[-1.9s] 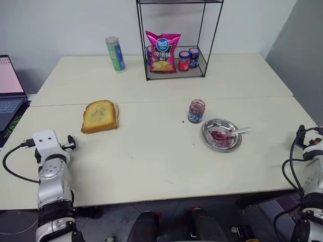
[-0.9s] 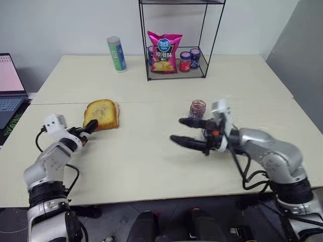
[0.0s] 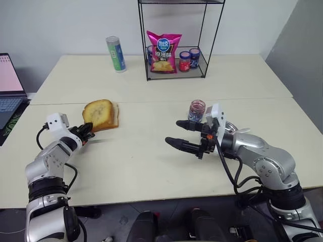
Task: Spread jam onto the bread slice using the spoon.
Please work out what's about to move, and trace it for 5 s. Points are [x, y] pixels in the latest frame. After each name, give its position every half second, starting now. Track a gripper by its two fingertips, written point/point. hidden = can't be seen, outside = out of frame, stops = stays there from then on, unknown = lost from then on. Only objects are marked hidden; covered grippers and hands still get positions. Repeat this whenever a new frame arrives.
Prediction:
golden toasted bread slice: [98, 115] [99, 85] [160, 125] [103, 114] [98, 118] [96, 121] [96, 120] [96, 119] [137, 125] [165, 141] [169, 145]
pale stained bread slice: [102, 117] [85, 97] [163, 136] [83, 111] [84, 118] [85, 120] stops
left gripper: [92, 123]/[94, 133] [89, 94]/[87, 99] [148, 128]/[146, 132] [96, 119]/[94, 124] [92, 125]/[91, 131] [95, 134]/[94, 141] [100, 127]/[99, 133] [98, 127]/[99, 131] [133, 134]/[132, 138] [158, 149]/[156, 153] [167, 143]/[166, 151]
right gripper: [165, 139]/[176, 123] [176, 141]/[186, 124] [186, 148]/[195, 131] [185, 143]/[195, 127] [183, 138]/[193, 122] [182, 135]/[192, 120] [181, 133]/[191, 118] [181, 132]/[191, 117] [187, 133]/[197, 119] [189, 136]/[200, 122] [202, 134]/[211, 125]

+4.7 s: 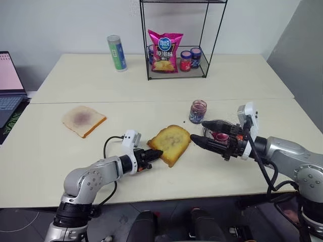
metal spoon: [231, 133] [231, 133] [231, 133] [231, 133] [232, 132] [233, 131] [235, 109] [212, 85] [200, 99] [197, 104] [200, 100]
left gripper: [163, 151]/[160, 155] [169, 138]/[170, 149] [175, 125]/[180, 143] [178, 119]/[186, 141] [178, 122]/[186, 144] [178, 124]/[186, 147] [170, 115]/[180, 136] [168, 104]/[183, 122] [166, 103]/[181, 121] stops
right gripper: [190, 137]/[201, 123] [210, 132]/[218, 126] [231, 127]/[234, 128] [241, 122]/[243, 129] [242, 122]/[244, 128] [243, 122]/[244, 127] [244, 97]/[245, 102] [218, 70]/[219, 75] [198, 88]/[201, 92] [196, 94]/[198, 97] [202, 90]/[204, 94]

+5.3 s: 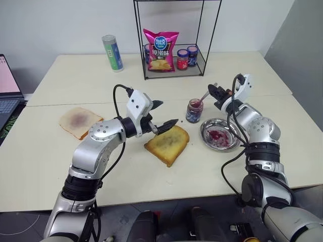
metal spoon: [203, 97] [213, 91] [206, 78] [164, 113] [169, 119] [174, 124] [174, 124] [166, 124] [173, 129] [180, 124] [207, 105]
left gripper: [164, 102]/[179, 119] [164, 102]/[179, 119] [155, 103]/[169, 123] [137, 137]/[152, 156] [137, 135]/[152, 154] [136, 133]/[152, 153] [137, 132]/[152, 151] [136, 133]/[151, 152] [135, 134]/[150, 153] [136, 132]/[151, 151] [165, 121]/[174, 145]
right gripper: [208, 85]/[210, 90] [222, 80]/[223, 86] [218, 66]/[218, 71] [164, 96]/[166, 100] [166, 105]/[169, 108] [169, 114]/[172, 117] [169, 114]/[172, 117] [167, 109]/[169, 114] [175, 115]/[177, 119] [184, 110]/[186, 114] [214, 89]/[216, 94]

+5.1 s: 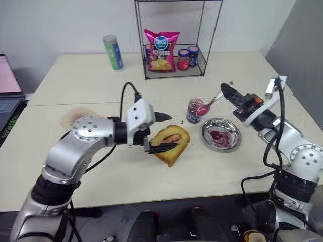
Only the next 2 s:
metal spoon: [213, 100] [242, 118] [240, 126] [232, 129] [224, 132]
left gripper: [172, 118]/[179, 144] [194, 124]/[197, 150] [195, 126]/[197, 152] [179, 122]/[183, 145] [162, 117]/[167, 139]
right gripper: [222, 84]/[223, 90] [250, 106]/[251, 112] [249, 115]/[250, 121] [251, 109]/[254, 116] [255, 102]/[260, 111]

